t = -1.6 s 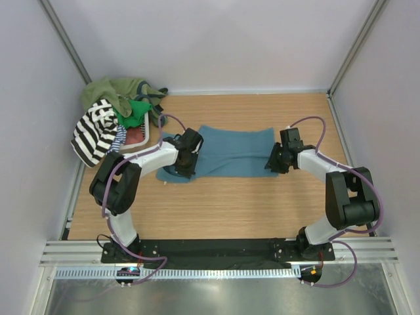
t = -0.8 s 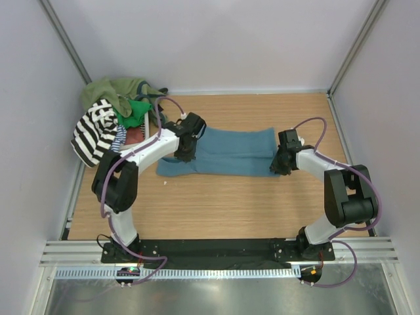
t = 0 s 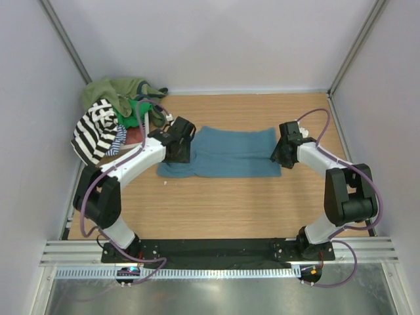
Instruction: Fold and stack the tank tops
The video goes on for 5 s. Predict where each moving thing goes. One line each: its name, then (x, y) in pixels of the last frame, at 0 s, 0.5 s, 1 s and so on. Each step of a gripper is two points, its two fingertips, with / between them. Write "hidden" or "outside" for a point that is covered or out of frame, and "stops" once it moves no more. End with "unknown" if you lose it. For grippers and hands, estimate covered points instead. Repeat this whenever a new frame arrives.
blue tank top: (222, 154) (222, 154) (222, 154) (221, 154) (222, 156) (224, 168) (224, 173) stops
robot's left gripper: (172, 161)/(184, 161) (152, 174)/(165, 169) (157, 173)/(166, 169) (159, 169)/(159, 169) (158, 170)/(159, 170) (151, 180)/(156, 176) (150, 174)/(165, 164) (183, 140)/(197, 134) (196, 141)/(208, 135) (203, 144)/(212, 141) (208, 145)/(208, 145)
robot's right gripper: (274, 161)/(282, 165) (276, 168)/(284, 173) (275, 173)/(283, 178) (275, 172)/(282, 177) (278, 176)/(278, 176) (284, 189)/(289, 193) (285, 168)/(292, 172) (278, 142)/(285, 146) (275, 145)/(280, 148) stops

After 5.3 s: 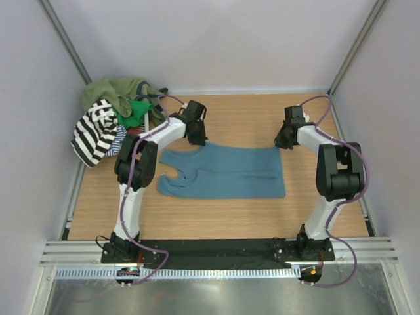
blue tank top: (224, 172) (224, 173) (223, 177) (222, 179) (222, 180) stops
robot's left gripper: (204, 144)/(205, 144) (202, 146)/(202, 146) (196, 157)/(196, 157) (196, 171)/(197, 171) (194, 185)/(194, 185) (190, 190)/(191, 190) (170, 170)/(178, 168) (155, 165)/(168, 158) (163, 166)/(164, 166) (160, 176)/(161, 175) (148, 173)/(162, 164)
robot's right gripper: (278, 145)/(278, 145) (279, 147)/(279, 147) (280, 156)/(280, 156) (280, 167)/(280, 167) (281, 181)/(282, 181) (280, 180)/(286, 184) (277, 169)/(283, 173) (275, 170)/(281, 173) (275, 171)/(280, 173) (277, 183)/(279, 184) (280, 181)/(283, 182)

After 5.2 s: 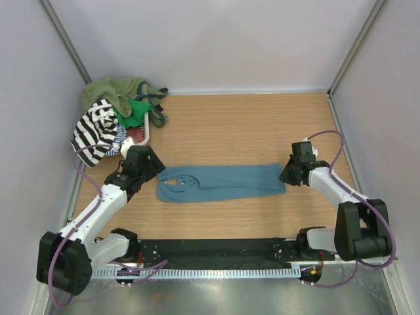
blue tank top: (222, 182) (222, 182) (223, 181) (224, 180) (224, 177) (221, 171) (225, 175) (225, 175) (225, 172) (226, 163) (227, 160)
robot's left gripper: (147, 174)/(162, 164) (154, 196)/(167, 179) (157, 194)/(170, 176) (163, 183)/(173, 169) (170, 162)/(170, 162) (204, 126)/(205, 126) (226, 123)/(240, 113) (201, 118)/(217, 110) (183, 167)/(199, 160) (174, 173)/(192, 167) (173, 180)/(190, 173)
robot's right gripper: (281, 178)/(283, 180) (276, 168)/(286, 173) (271, 163)/(282, 168) (272, 167)/(282, 171) (274, 176)/(275, 177) (246, 203)/(247, 203) (231, 203)/(244, 205) (250, 166)/(259, 169) (243, 149)/(250, 152) (236, 127)/(242, 130) (249, 151)/(255, 154)

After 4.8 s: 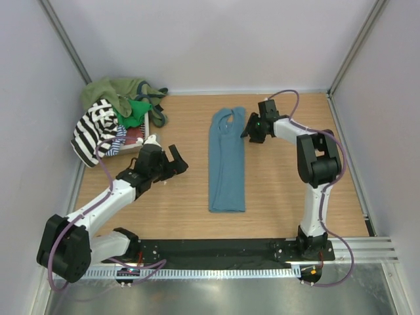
blue tank top: (227, 160) (227, 160) (227, 160) (227, 160) (227, 160) (227, 160) (228, 161) (228, 162) (228, 161) (227, 158) (227, 150)
robot's left gripper: (168, 173)/(187, 165) (187, 185)/(201, 183) (200, 202)/(211, 200) (204, 206)/(211, 205) (208, 205)/(213, 204) (212, 205)/(212, 205) (209, 206)/(212, 206) (210, 209)/(213, 208) (214, 210)/(214, 210) (212, 205)/(212, 205) (204, 170)/(205, 170)
robot's right gripper: (241, 136)/(249, 140) (244, 176)/(251, 177) (241, 198)/(249, 199) (238, 207)/(245, 207) (242, 206)/(242, 206) (246, 206)/(246, 206) (249, 210)/(249, 210) (248, 211)/(248, 211) (248, 211)/(248, 211) (244, 198)/(244, 198) (241, 166)/(241, 166)

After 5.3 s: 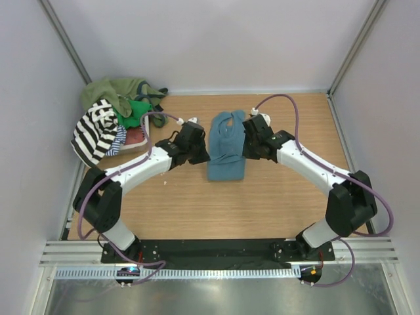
blue tank top: (227, 147) (227, 145) (228, 143) (228, 142) (228, 142) (227, 144) (226, 155) (224, 166) stops
robot's left gripper: (209, 158)/(209, 158) (211, 149)/(211, 148) (213, 139)/(213, 139) (200, 141)/(212, 137) (202, 162)/(212, 159) (212, 171)/(218, 169) (210, 185)/(210, 185) (201, 198)/(209, 197) (202, 179)/(211, 178) (203, 172)/(211, 171) (207, 171)/(213, 170)
robot's right gripper: (245, 155)/(245, 155) (243, 144)/(243, 144) (246, 139)/(246, 139) (246, 138)/(259, 141) (243, 155)/(251, 157) (239, 172)/(243, 173) (245, 183)/(245, 183) (249, 196)/(257, 197) (244, 181)/(252, 183) (239, 172)/(246, 174) (239, 171)/(242, 171)

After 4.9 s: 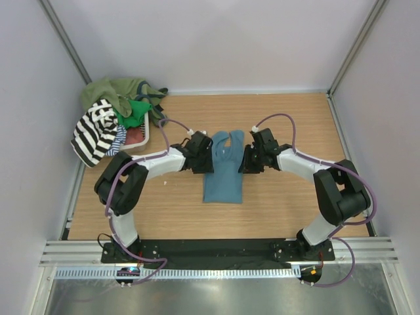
blue tank top: (224, 168) (224, 168) (224, 168) (224, 168) (223, 167) (223, 166) (223, 166) (223, 166) (223, 166) (225, 169) (228, 176)
robot's left gripper: (206, 171)/(213, 171) (209, 169)/(210, 169) (206, 168)/(211, 168) (209, 171)/(209, 171) (208, 162)/(209, 162) (206, 165)/(206, 165) (204, 165)/(208, 165) (202, 168)/(210, 168) (224, 186)/(228, 186) (230, 190)/(233, 189) (230, 203)/(237, 203)
robot's right gripper: (239, 171)/(243, 172) (239, 171)/(239, 171) (239, 170)/(239, 170) (239, 170)/(239, 170) (239, 167)/(239, 167) (240, 166)/(240, 166) (240, 169)/(245, 170) (231, 162)/(231, 162) (218, 171)/(218, 171) (216, 173)/(216, 173) (217, 163)/(217, 163)

